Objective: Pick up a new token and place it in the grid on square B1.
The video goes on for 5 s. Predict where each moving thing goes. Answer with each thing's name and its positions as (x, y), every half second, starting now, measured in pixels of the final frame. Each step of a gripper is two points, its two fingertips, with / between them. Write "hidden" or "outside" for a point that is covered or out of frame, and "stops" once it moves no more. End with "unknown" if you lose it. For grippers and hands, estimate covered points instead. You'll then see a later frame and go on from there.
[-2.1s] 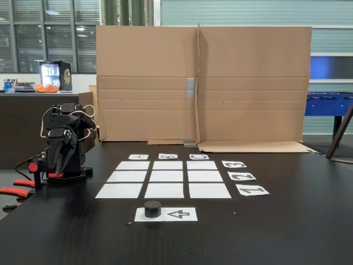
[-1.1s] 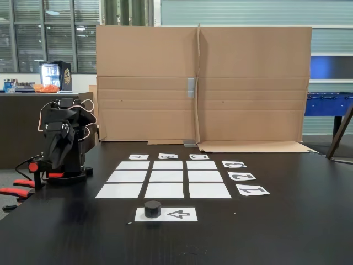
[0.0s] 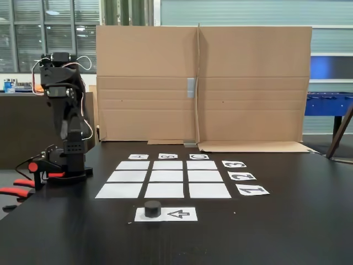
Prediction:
black robot gripper: (63, 140)/(60, 138) (85, 155)/(86, 156) (122, 167)/(129, 167) (141, 181)/(153, 183) (147, 192)/(160, 194) (147, 198)/(161, 202) (148, 203)/(162, 208) (148, 207)/(163, 213) (148, 208)/(161, 214) (148, 209)/(160, 213) (148, 208)/(158, 213)

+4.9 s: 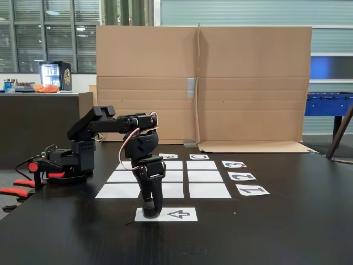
black cylindrical token: (151, 210) (149, 209) (151, 191) (158, 166) (161, 148) (158, 147) (158, 163) (160, 173) (162, 182) (163, 185) (164, 186)
black robot gripper: (148, 209)/(158, 213) (147, 207)/(156, 212) (148, 191)/(158, 195) (155, 166)/(165, 169) (158, 147)/(168, 149) (155, 147)/(165, 148) (154, 163)/(165, 164) (157, 172)/(167, 174) (159, 181)/(170, 184) (160, 184)/(171, 187) (161, 185)/(172, 188)

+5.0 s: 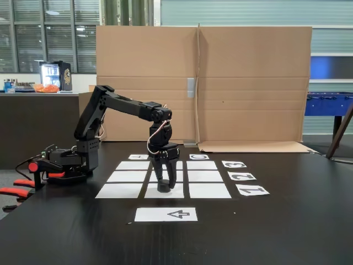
black robot gripper: (161, 185)/(172, 188) (161, 185)/(172, 188) (160, 187)/(174, 191) (160, 170)/(176, 169) (161, 149)/(178, 142) (151, 131)/(164, 116) (115, 124)/(118, 103) (78, 131)/(73, 111) (56, 142)/(45, 130) (48, 152)/(37, 142) (51, 161)/(42, 153)

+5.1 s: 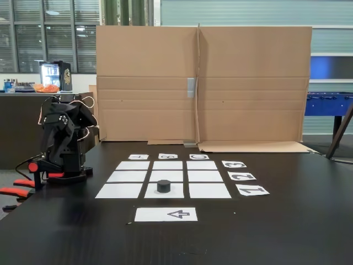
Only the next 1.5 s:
black robot gripper: (52, 162)/(42, 155) (55, 169)/(47, 164) stops

